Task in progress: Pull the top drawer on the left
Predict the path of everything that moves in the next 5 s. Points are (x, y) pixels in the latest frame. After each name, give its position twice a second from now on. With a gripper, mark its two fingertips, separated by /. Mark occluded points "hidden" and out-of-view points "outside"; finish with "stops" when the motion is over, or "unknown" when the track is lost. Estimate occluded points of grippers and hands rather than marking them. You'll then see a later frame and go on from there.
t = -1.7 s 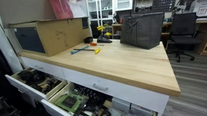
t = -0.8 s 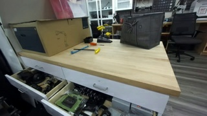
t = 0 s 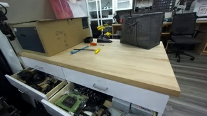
gripper: (13, 40)/(14, 38) (6, 53)/(11, 50) (6, 61)/(15, 58) (15, 66)/(23, 62) (17, 66)/(24, 62) (17, 71)/(23, 67) (19, 76)/(23, 72) (28, 74)/(31, 71) (31, 73)/(34, 69) (33, 73)/(35, 69) (34, 72)/(34, 70)

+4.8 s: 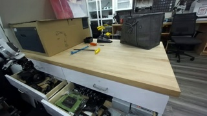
gripper: (34, 72)/(35, 70) (33, 70)/(33, 70) (34, 68)/(35, 67) (36, 68)/(36, 68) (35, 66)/(35, 66) (30, 69)/(31, 65) (28, 72)/(32, 66) (31, 73)/(36, 67) (33, 72)/(37, 66) stops

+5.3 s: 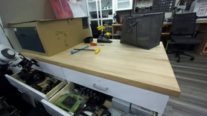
white drawer with metal handle: (42, 68) (42, 68) (42, 68) (42, 69) (38, 71) (36, 72) (35, 72) stops
gripper: (34, 73)/(39, 66) (35, 75)/(40, 68) (33, 75)/(39, 68) (31, 77)/(36, 69) (23, 81)/(29, 73) (15, 85)/(21, 77) (12, 74)/(13, 66) (5, 69)/(6, 62) (7, 68)/(10, 63) (4, 62)/(6, 60) (0, 58)/outside

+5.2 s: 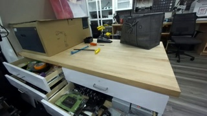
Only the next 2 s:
gripper: (0, 57)/outside (7, 53)/(4, 53) (8, 47)/(4, 48) (9, 41)/(3, 43) (10, 38)/(5, 40)

